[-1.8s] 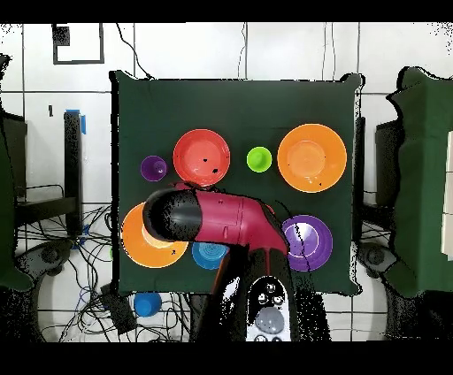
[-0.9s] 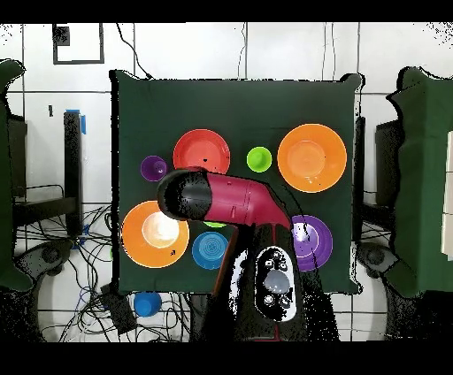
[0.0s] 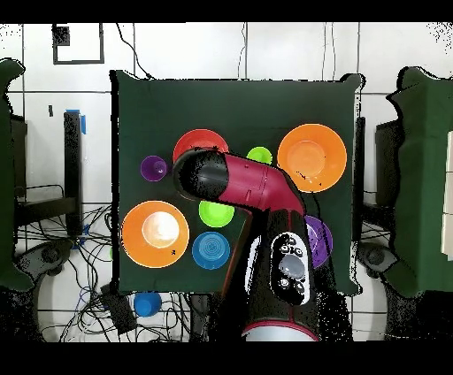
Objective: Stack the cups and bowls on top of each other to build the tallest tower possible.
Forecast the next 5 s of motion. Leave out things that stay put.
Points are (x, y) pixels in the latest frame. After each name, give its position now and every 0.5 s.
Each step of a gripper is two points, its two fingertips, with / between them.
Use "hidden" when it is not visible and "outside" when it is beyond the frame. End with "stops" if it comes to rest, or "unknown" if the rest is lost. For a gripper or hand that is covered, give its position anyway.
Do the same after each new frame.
gripper: (212, 156)/(227, 161) (222, 157)/(236, 162) (230, 160)/(244, 166) (233, 165)/(247, 171) (234, 167)/(248, 173) (237, 167)/(251, 174) (243, 170)/(257, 177) (251, 169)/(264, 176) (263, 167)/(276, 174) (259, 176)/(272, 183) (255, 179)/(267, 186)

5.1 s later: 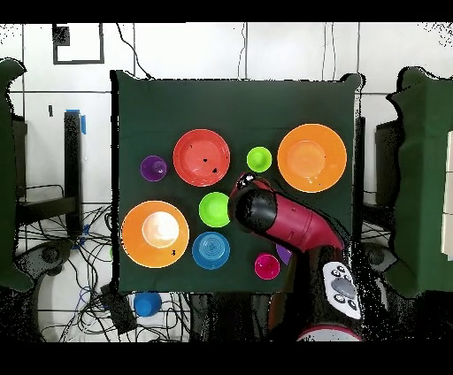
gripper: (255, 179)/(267, 186) (254, 180)/(266, 187) (252, 186)/(264, 194) (248, 202)/(261, 210) (251, 218)/(263, 225) (251, 230)/(263, 237) (247, 236)/(259, 243) (244, 242)/(256, 249) (244, 250)/(256, 256) (245, 259)/(257, 266) (250, 268)/(262, 274)

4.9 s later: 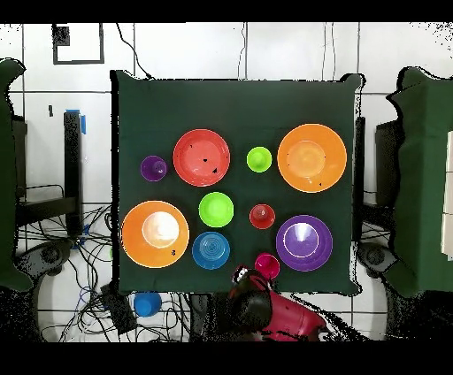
gripper: (249, 267)/(261, 273) (251, 274)/(263, 280) (248, 277)/(259, 283) (245, 283)/(256, 289) (243, 286)/(255, 292) (246, 279)/(258, 284) (251, 272)/(263, 278) (255, 273)/(267, 279) (254, 269)/(267, 275) (249, 266)/(261, 272) (245, 269)/(257, 274)

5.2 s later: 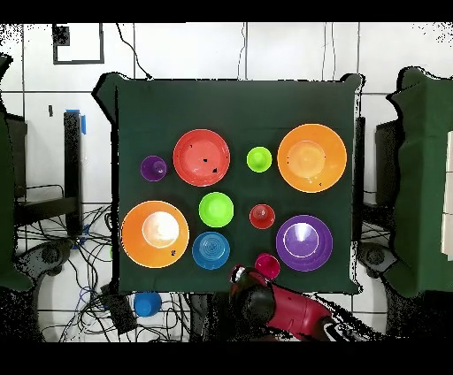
pink cup: (267, 266) (268, 265) (268, 265) (268, 265) (268, 265) (267, 265) (266, 263) (267, 260) (267, 253) (264, 243) (260, 234)
gripper: (245, 268)/(257, 273) (246, 264)/(259, 269) (248, 259)/(260, 264) (249, 256)/(262, 261) (250, 253)/(262, 258) (253, 257)/(256, 258) (255, 256)/(255, 256) (256, 254)/(256, 254) (256, 246)/(256, 246) (252, 237)/(252, 237) (250, 227)/(250, 227)

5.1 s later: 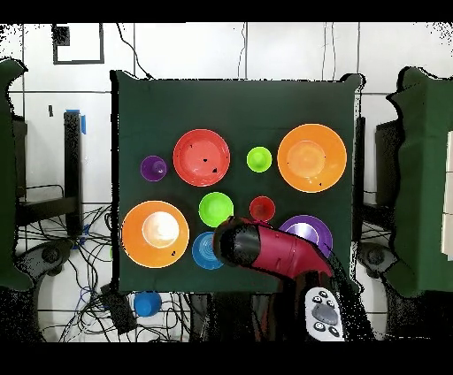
pink cup: (259, 233) hidden hidden hidden hidden hidden hidden (234, 117) stops
gripper: (250, 227)/(250, 227) (249, 220)/(249, 220) (251, 215)/(251, 215) (244, 209)/(244, 209) (238, 192)/(238, 192) (239, 161)/(239, 161) (236, 140)/(236, 140) (230, 116)/(230, 116) (226, 107)/(226, 107) stops

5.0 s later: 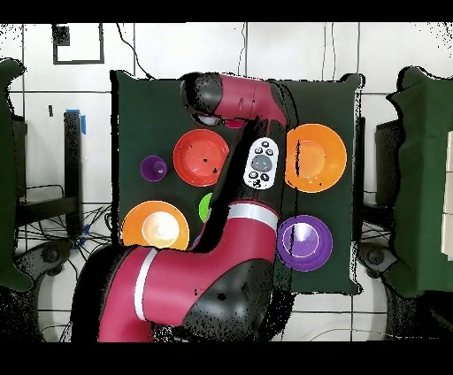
pink cup: (234, 116) (233, 106) (231, 97) hidden hidden hidden hidden hidden hidden hidden hidden
gripper: (225, 109)/(225, 109) (224, 103)/(224, 103) (221, 85)/(221, 85) (221, 79)/(221, 79) (220, 80)/(220, 80) (216, 84)/(216, 84) (209, 82)/(209, 82) (208, 79)/(208, 79) (198, 80)/(198, 80) (187, 88)/(187, 88) (204, 99)/(204, 99)

